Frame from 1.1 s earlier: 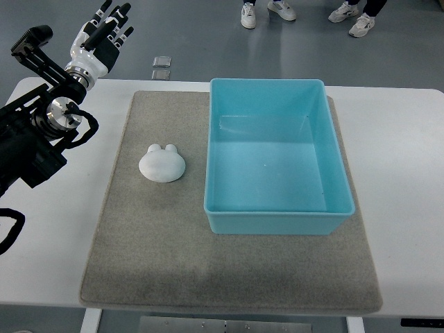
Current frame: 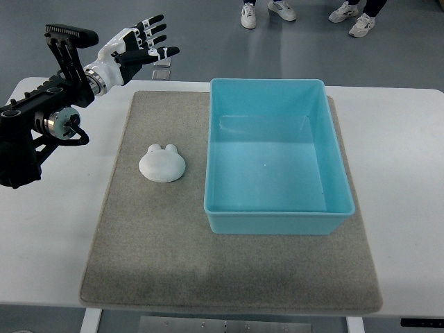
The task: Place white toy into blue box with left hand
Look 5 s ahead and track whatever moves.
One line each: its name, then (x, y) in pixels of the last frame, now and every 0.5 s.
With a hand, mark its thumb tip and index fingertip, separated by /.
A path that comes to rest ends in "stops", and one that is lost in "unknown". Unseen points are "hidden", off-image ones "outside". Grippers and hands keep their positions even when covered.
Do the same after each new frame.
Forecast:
white plush toy with ears: (162, 164) (162, 164) (162, 164) (162, 164) (162, 164) (162, 164) (158, 164) (161, 143) (171, 114) (195, 98) (226, 107)
left five-fingered robot hand: (178, 50)/(162, 17) (181, 102)/(185, 56) (168, 149)/(193, 102) (157, 169)/(190, 127) (154, 174)/(186, 137) (151, 179)/(183, 146) (153, 173)/(172, 151) (157, 150)/(174, 130) (167, 123)/(183, 101) (190, 107)/(207, 84) (221, 117)/(239, 93)

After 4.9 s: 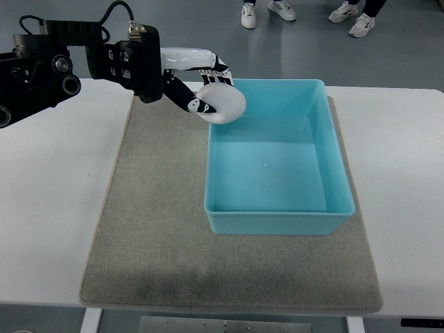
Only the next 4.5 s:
white plush toy with ears: (221, 102) (247, 125) (250, 132) (247, 152) (245, 160) stops
left five-fingered robot hand: (215, 112)/(233, 87) (241, 134)/(259, 111) (239, 146)/(266, 119) (229, 133)/(260, 91) (199, 96)/(220, 43) (163, 55)/(167, 13) (132, 22)/(121, 5) (117, 5)/(97, 2) (126, 12)/(108, 8) (132, 18)/(117, 12)

